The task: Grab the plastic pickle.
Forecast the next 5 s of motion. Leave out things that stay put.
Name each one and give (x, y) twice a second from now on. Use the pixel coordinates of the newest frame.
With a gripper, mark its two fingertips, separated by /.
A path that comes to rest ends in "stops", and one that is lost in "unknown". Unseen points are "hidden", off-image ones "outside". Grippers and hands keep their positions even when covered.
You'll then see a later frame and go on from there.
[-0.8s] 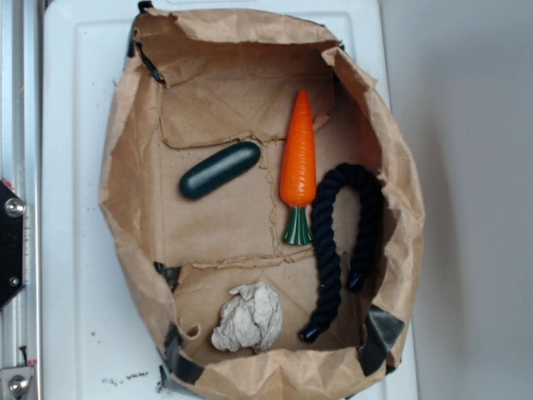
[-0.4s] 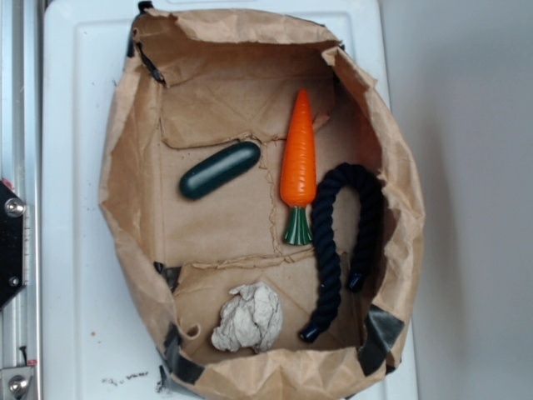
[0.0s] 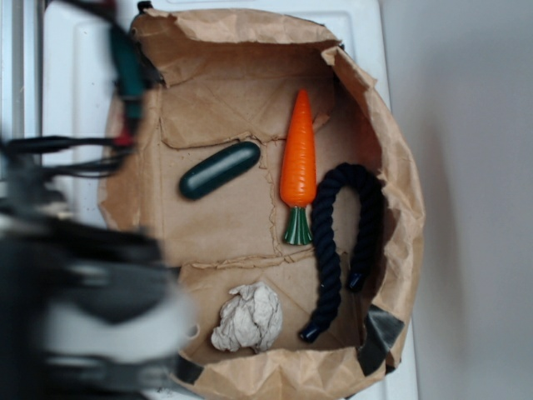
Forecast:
black robot gripper: outside outside (266, 279)/(266, 188) (242, 237)/(242, 151) (227, 212)/(227, 129) (224, 212)/(224, 129) (214, 200)/(205, 119) (207, 192)/(186, 115) (208, 198)/(183, 125) (226, 206)/(202, 135) (236, 210)/(213, 143)

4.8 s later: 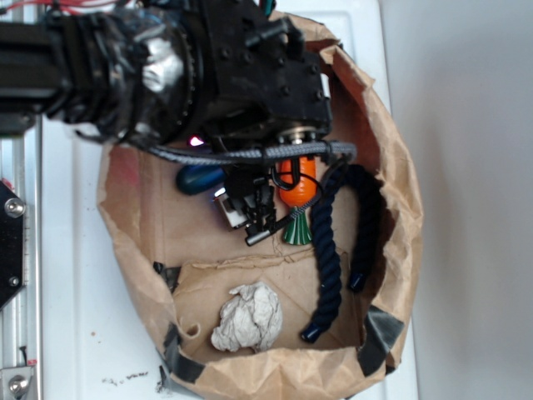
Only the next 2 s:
dark green plastic pickle: (220, 170) (221, 172) (222, 175) (211, 176) (187, 160)
black robot gripper: (236, 211)/(212, 140) (235, 210)/(214, 148) (233, 208)/(217, 157) (219, 193)/(210, 157) (198, 177)/(190, 141)

